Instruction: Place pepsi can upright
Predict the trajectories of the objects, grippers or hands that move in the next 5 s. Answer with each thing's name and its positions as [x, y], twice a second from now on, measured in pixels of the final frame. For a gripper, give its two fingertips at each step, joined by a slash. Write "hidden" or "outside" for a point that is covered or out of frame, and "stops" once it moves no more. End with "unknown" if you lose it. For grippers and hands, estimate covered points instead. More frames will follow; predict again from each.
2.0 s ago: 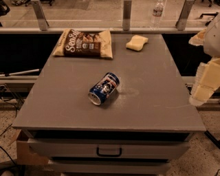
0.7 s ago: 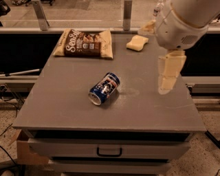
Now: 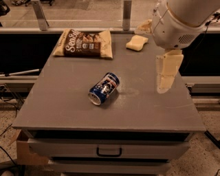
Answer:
blue pepsi can: [104, 89] [104, 89] [104, 89] [104, 89] [104, 89] [104, 89] [105, 89] [105, 86] [104, 78] [106, 75] [107, 72]
robot gripper: [135, 32]/[161, 91] [113, 40]/[148, 92] [99, 51]/[139, 95] [89, 62]/[132, 100] [78, 74]/[125, 105] [81, 84]/[117, 106] [88, 92]/[107, 103] [89, 88]/[107, 100] [87, 78]/[106, 92] [88, 72]/[104, 88] [89, 66]/[102, 83]

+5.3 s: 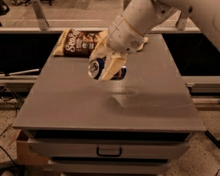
blue pepsi can: [107, 70] [108, 71] [107, 71] [107, 73] [107, 73] [105, 73] [105, 73] [103, 74] [101, 76] stops
robot gripper: [90, 62]/[101, 80] [92, 60]/[99, 80] [93, 58]/[96, 77] [95, 59]/[97, 77] [97, 57]/[96, 75] [98, 57]/[95, 74] [99, 57]/[95, 74] [99, 58]/[94, 74] [98, 59]/[93, 75] stops

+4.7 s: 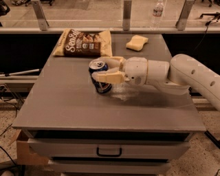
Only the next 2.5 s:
robot gripper: [98, 60]/[92, 76] [98, 60]/[92, 76] [99, 61]/[93, 76] [102, 60]/[94, 83] [108, 54]/[99, 95] [109, 50]/[103, 96]

